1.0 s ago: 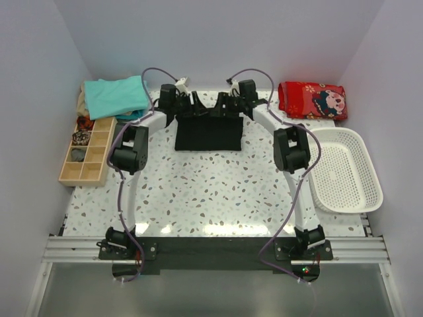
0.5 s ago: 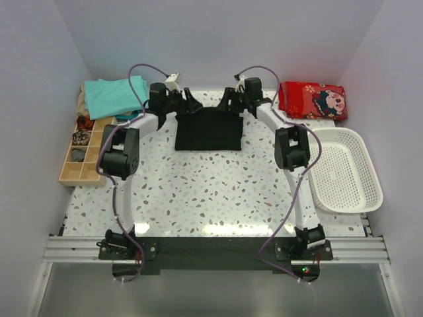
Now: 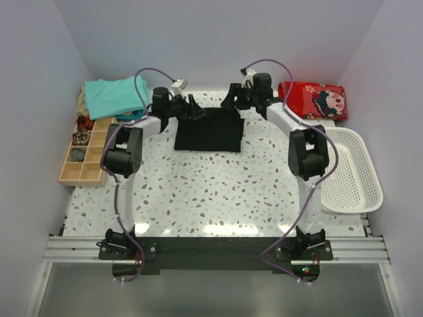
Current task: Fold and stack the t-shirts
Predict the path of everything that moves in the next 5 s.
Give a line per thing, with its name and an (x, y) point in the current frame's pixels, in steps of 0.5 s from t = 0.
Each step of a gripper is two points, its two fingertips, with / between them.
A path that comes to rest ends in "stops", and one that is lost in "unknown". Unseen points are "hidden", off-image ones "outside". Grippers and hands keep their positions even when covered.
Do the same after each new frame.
black folded t-shirt: (209, 130) (209, 130) (213, 133) (217, 135) (217, 135) (221, 138) (222, 140) (223, 142) (223, 142) (228, 142) (244, 144)
robot's left gripper: (198, 110)/(206, 112) (197, 116)/(205, 117) (189, 107)/(198, 108) (182, 113)/(192, 114) (188, 120)/(196, 120) (194, 132)/(202, 132) (192, 142)/(201, 141) (179, 133)/(193, 131) (182, 140)/(196, 138) (196, 142)/(208, 141) (215, 134)/(222, 133)
robot's right gripper: (221, 105)/(232, 105) (215, 122)/(224, 122) (222, 142)/(233, 141) (232, 133)/(246, 132) (244, 139)/(257, 142) (237, 137)/(248, 141) (240, 136)/(252, 138) (252, 123)/(266, 123) (250, 129)/(264, 130) (249, 134)/(263, 135) (250, 134)/(264, 135)

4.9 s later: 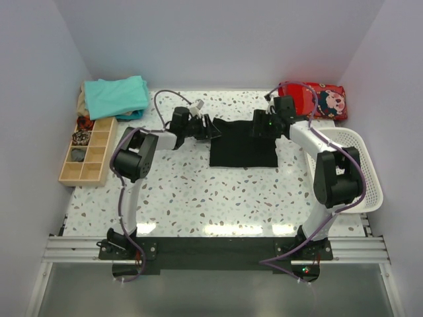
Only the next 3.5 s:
black folded t-shirt: (243, 143) (253, 146) (244, 141) (191, 110) (136, 82) (109, 88) (115, 94) (111, 93)
robot's left gripper: (214, 135)/(221, 134) (227, 134)/(228, 134) (221, 129)/(221, 129) (176, 89)/(177, 89) (112, 69)/(112, 69) (70, 79)/(83, 77) (87, 79)/(108, 77) (182, 92)/(202, 100)

